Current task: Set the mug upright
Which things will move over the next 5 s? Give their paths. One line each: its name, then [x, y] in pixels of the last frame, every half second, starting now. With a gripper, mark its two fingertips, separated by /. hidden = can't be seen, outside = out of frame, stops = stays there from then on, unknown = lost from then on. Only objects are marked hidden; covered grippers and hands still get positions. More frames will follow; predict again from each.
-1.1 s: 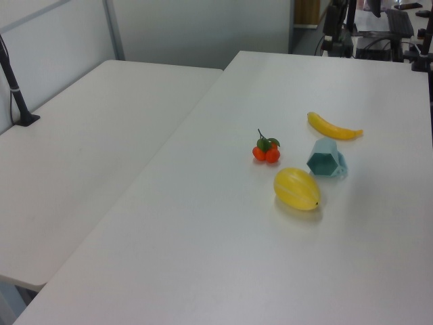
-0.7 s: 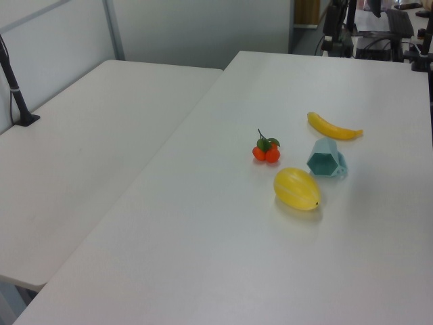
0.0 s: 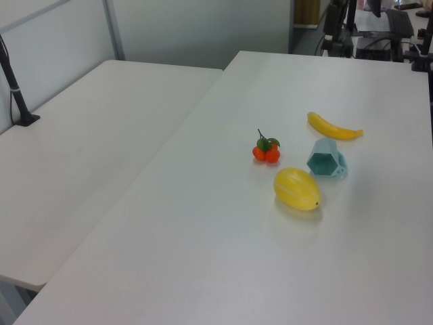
teal hexagonal mug: [326, 158] [326, 158] [326, 158] [326, 158] [326, 158] [326, 158] [326, 158] [326, 158] [327, 156] [329, 150] [327, 142]
black two-finger gripper: [326, 49]/[330, 44] [326, 49]/[330, 44] [333, 59]/[336, 52] [345, 102]/[345, 86] [343, 142]/[342, 122] [336, 162]/[335, 142] [328, 167]/[327, 149] [325, 169]/[325, 152] [326, 163]/[327, 152] [328, 154]/[328, 148] [325, 142]/[326, 137]

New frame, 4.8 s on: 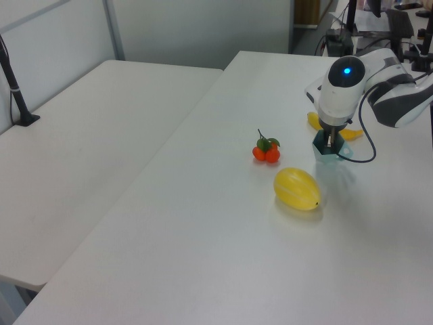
teal hexagonal mug: [331, 146] [319, 133] [319, 104] [305, 97] [303, 115] [305, 135] [306, 140] stops
black two-finger gripper: [329, 147]/[329, 142] [318, 130]/[318, 126] [318, 93]/[319, 90] [305, 83]/[305, 80] [301, 103]/[301, 99] [303, 124]/[303, 120] [303, 130]/[303, 121] [305, 121]/[304, 109] [325, 71]/[325, 63] [333, 37]/[334, 32] [321, 39]/[325, 34]

